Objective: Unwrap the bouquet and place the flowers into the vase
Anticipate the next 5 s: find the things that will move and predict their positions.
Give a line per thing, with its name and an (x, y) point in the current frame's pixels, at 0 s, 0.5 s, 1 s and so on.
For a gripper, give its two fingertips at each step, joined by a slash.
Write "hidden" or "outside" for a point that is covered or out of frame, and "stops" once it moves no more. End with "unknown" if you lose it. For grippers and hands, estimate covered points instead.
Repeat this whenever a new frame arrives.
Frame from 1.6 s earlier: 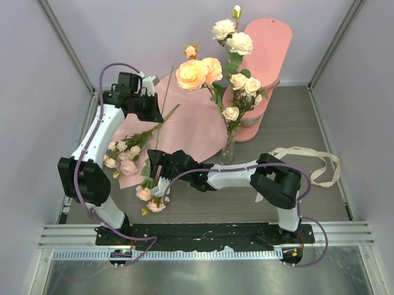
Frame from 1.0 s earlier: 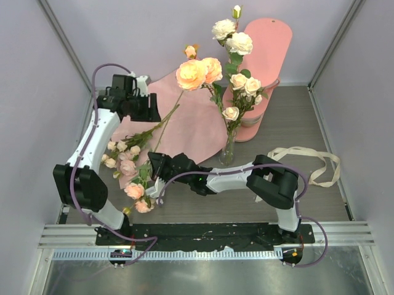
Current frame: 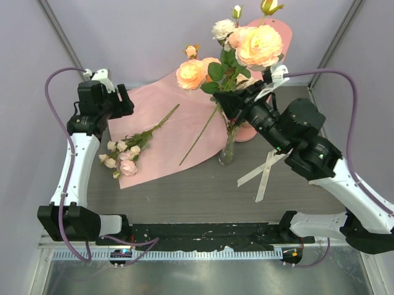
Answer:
large peach rose stem: (240, 65) (246, 55) (251, 45) (244, 50) (234, 60) (226, 70) (231, 83) (235, 89) (239, 92) (226, 102) (232, 103)
white rose stem: (233, 52) (233, 52) (233, 52) (232, 52) (231, 52) (231, 53) (244, 56) (282, 67) (288, 70) stops
peach rose stem with small bud: (203, 79) (203, 79) (203, 79) (202, 77) (201, 76) (200, 74) (201, 73) (228, 57) (234, 56) (229, 58) (227, 58)
robot's left gripper: (116, 107)/(133, 104) (118, 108)/(134, 105) (119, 108)/(136, 105) (119, 109)/(138, 105) (120, 109)/(138, 105) (120, 109)/(139, 106) (121, 109)/(139, 106) (121, 109)/(139, 106) (121, 109)/(139, 106) (123, 109)/(141, 106) (139, 118)/(146, 117)
robot's right gripper: (216, 93)/(217, 92) (259, 78)/(261, 77) (250, 68)/(252, 67) (248, 61)/(250, 60) (238, 70)/(240, 69) (231, 97)/(233, 96) (231, 108)/(233, 107) (232, 113)/(234, 112) (233, 113)/(235, 112) (225, 126)/(244, 120) (234, 141)/(255, 127)

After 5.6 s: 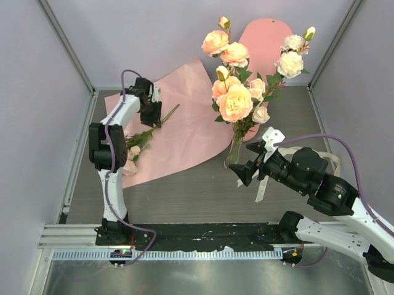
cream spray rose stem: (134, 142) (134, 142) (138, 142) (141, 144) (143, 147) (145, 150) (147, 152) (150, 153) (153, 153) (156, 154) (159, 154)
robot's left gripper: (153, 126)/(160, 126) (152, 124)/(159, 125) (157, 129)/(160, 129) (159, 132)/(161, 132) (159, 129)/(160, 129) (160, 125)/(161, 125) (163, 120)/(163, 120) (169, 123)/(170, 123) (171, 124)/(172, 124) (167, 123)/(174, 124) (133, 108)/(150, 108)
robot's right gripper: (230, 164)/(245, 146) (228, 166)/(243, 147) (226, 166)/(241, 147) (224, 167)/(239, 148) (218, 168)/(232, 149) (215, 168)/(229, 149) (189, 188)/(195, 164) (172, 166)/(166, 152) (161, 143)/(155, 133) (155, 139)/(155, 139) (155, 152)/(155, 151)

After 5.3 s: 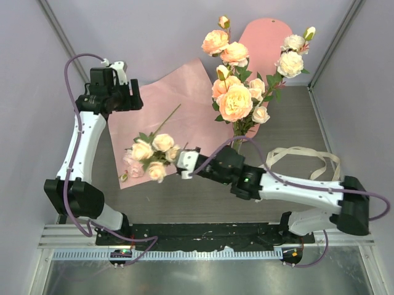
large peach rose stem: (232, 103) (232, 103) (232, 103) (232, 103) (231, 101) (228, 98) (222, 94) (215, 90) (214, 87) (214, 85) (214, 79)
cream spray rose stem: (161, 154) (222, 129) (284, 104) (320, 87) (313, 84) (305, 85) (300, 84) (296, 83) (283, 88) (269, 94) (257, 102)
white rose stem: (286, 69) (286, 69) (286, 69) (286, 69) (286, 69) (287, 70) (289, 73) (291, 77) (293, 78) (296, 80) (301, 89)
peach rose stem with small bud: (227, 58) (227, 58) (227, 58) (227, 58) (227, 58) (229, 57) (234, 56) (240, 55) (240, 55) (241, 55) (252, 57)
robot's left gripper: (126, 104)/(142, 103) (127, 104)/(143, 102) (133, 106)/(148, 104) (138, 106)/(153, 106) (139, 107)/(154, 106) (139, 107)/(154, 106) (140, 107)/(155, 106) stops
robot's right gripper: (165, 152)/(165, 150) (214, 152)/(214, 150) (275, 114)/(277, 113) (276, 103)/(278, 103) (270, 99)/(272, 99) (268, 100)/(270, 101) (270, 100)/(272, 101) (266, 101)/(268, 102) (258, 110)/(260, 110) (248, 116)/(250, 116) (241, 124)/(243, 124)

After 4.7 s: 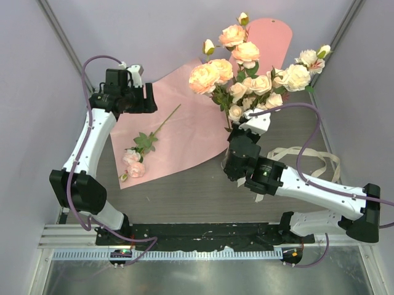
large peach rose stem: (214, 84) (215, 77) (226, 70) (214, 72) (230, 75) (222, 96) (219, 95) stops
cream spray rose stem: (263, 96) (253, 105) (250, 110) (252, 115) (257, 116) (257, 116) (261, 118) stops
pink rose stem: (141, 151) (141, 151) (141, 151) (141, 151) (141, 151) (141, 151) (141, 151) (141, 151) (141, 150) (142, 149) (149, 150)
clear glass vase: (231, 154) hidden hidden hidden (234, 160) stops
white rose stem: (297, 81) (303, 94) (307, 108) (324, 123) (275, 68) (281, 69) stops
peach rose stem with small bud: (241, 55) (259, 58) (276, 64) (269, 61) (234, 61) (241, 61) (238, 61) stops
robot's left gripper: (142, 108)/(157, 108) (143, 108)/(158, 108) (144, 109)/(159, 109) (145, 111)/(160, 111) (145, 111)/(161, 111) (146, 111)/(161, 111) (147, 112)/(162, 112) (152, 120)/(162, 121) (153, 122)/(161, 123) (157, 129)/(159, 129) (160, 128)/(160, 128)
robot's right gripper: (245, 119)/(247, 119) (241, 128)/(243, 128) (241, 133)/(243, 134) (236, 133)/(248, 137) (231, 134)/(252, 137) (237, 132)/(257, 134) (234, 140)/(258, 137) (242, 155)/(263, 146) (221, 198)/(233, 179) (211, 200)/(220, 183) (196, 209)/(203, 184)

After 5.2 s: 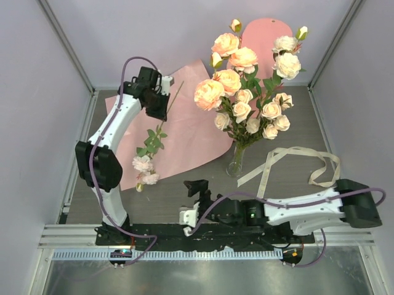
pink rose stem: (152, 151) (157, 156) (156, 157) (155, 158) (153, 163) (169, 162) (231, 130) (280, 109) (271, 106) (240, 115) (242, 117)
robot's left gripper: (166, 120)/(167, 120) (174, 127)/(174, 128) (176, 128)/(176, 128) (177, 128)/(177, 128) (162, 117)/(175, 123) (104, 100)/(126, 98) (117, 103)/(135, 100) (127, 104)/(144, 102) (130, 104)/(146, 103) stops
robot's right gripper: (183, 205)/(184, 181) (167, 160)/(165, 148) (161, 153)/(158, 144) (159, 146)/(156, 139) (156, 147)/(156, 146) (155, 154)/(155, 153) (211, 131)/(213, 129) (251, 118)/(253, 116) (249, 109)/(251, 108) (235, 112)/(237, 111) (239, 108)/(241, 108)

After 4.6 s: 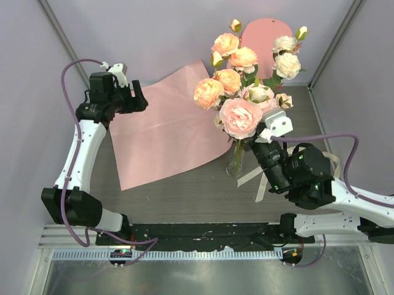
large peach rose stem: (219, 94) (217, 94) (216, 95) (217, 96) (217, 93) (217, 87) (216, 82) (212, 80) (213, 82) (216, 84) (216, 84)
cream spray rose stem: (262, 119) (262, 119) (262, 119) (262, 119) (263, 119) (264, 119) (266, 119) (273, 122) (279, 125) stops
pink rose stem: (245, 114) (241, 118) (260, 115) (254, 112) (248, 112) (244, 114) (241, 116) (239, 120) (238, 126) (236, 129) (236, 130)
white rose stem: (281, 69) (281, 69) (281, 69) (281, 69) (283, 70) (286, 72) (288, 75) (292, 78) (291, 78) (291, 78) (295, 80)
peach rose stem with small bud: (238, 61) (238, 61) (238, 61) (238, 61) (243, 61) (250, 60) (257, 60) (259, 61) (257, 61) stops
robot's left gripper: (131, 105)/(147, 103) (131, 105)/(148, 103) (132, 105)/(149, 103) (134, 105)/(150, 103) (135, 104)/(151, 102) (136, 104)/(153, 103) (137, 104)/(154, 103) stops
robot's right gripper: (238, 109)/(240, 108) (237, 112)/(239, 111) (250, 116)/(252, 116) (249, 117)/(251, 117) (249, 117)/(251, 117) (244, 123)/(246, 124) (242, 129)/(243, 129) (241, 132)/(243, 132) (236, 136)/(247, 136) (236, 137)/(250, 136) (239, 138)/(257, 136)

